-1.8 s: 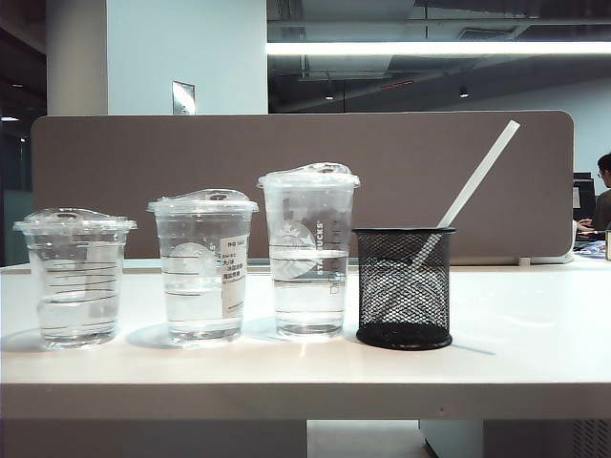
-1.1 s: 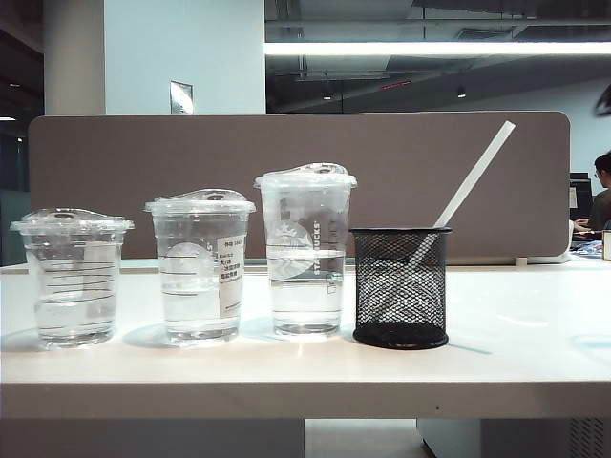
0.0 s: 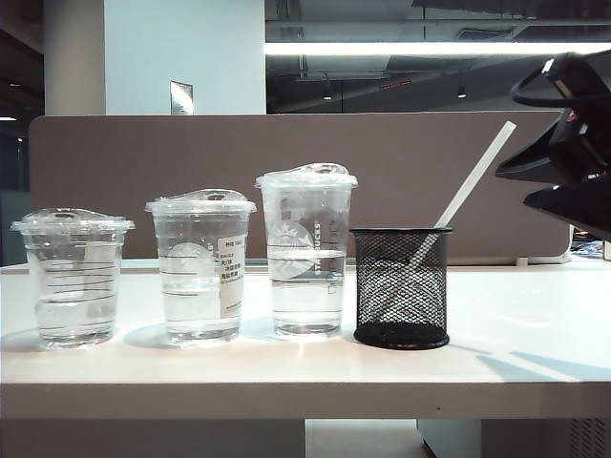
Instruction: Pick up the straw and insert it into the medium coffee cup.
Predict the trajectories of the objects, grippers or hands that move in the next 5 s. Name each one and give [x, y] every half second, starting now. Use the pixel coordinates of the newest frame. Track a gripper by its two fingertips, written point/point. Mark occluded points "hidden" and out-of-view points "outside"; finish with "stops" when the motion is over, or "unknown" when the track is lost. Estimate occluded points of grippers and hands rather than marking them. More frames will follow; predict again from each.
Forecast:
white straw: [439, 226] [439, 226] [440, 226] [438, 224] [433, 222] [427, 207] [406, 133] [393, 46] [331, 15] [263, 32] [241, 69]
black mesh pen holder: [401, 287] [401, 287] [401, 287] [401, 287] [397, 286] [392, 285] [375, 277] stops
black robot gripper: [496, 173]/[525, 201] [479, 151]/[507, 182] [469, 169]/[487, 188] [457, 165]/[468, 176] [453, 159]/[462, 166] [449, 145]/[457, 150] [425, 68]/[433, 74] outside outside outside outside

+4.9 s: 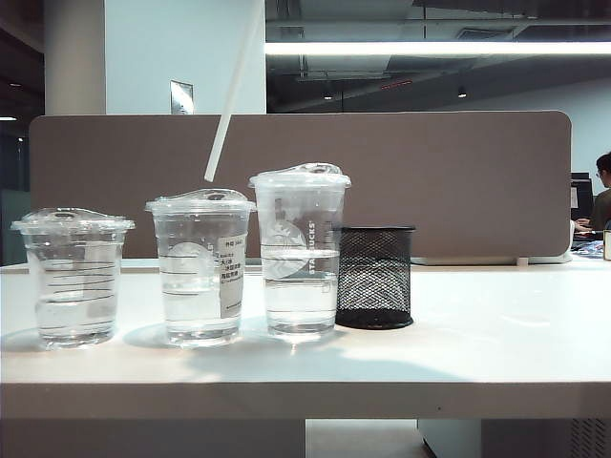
white straw: [242, 63] [239, 101] [216, 213] [213, 221] stops
black robot gripper: outside [226, 12]/[231, 20] [203, 48]/[231, 63] [191, 0]/[248, 27] outside outside [519, 164]/[522, 173] [543, 267]/[549, 280] outside outside outside

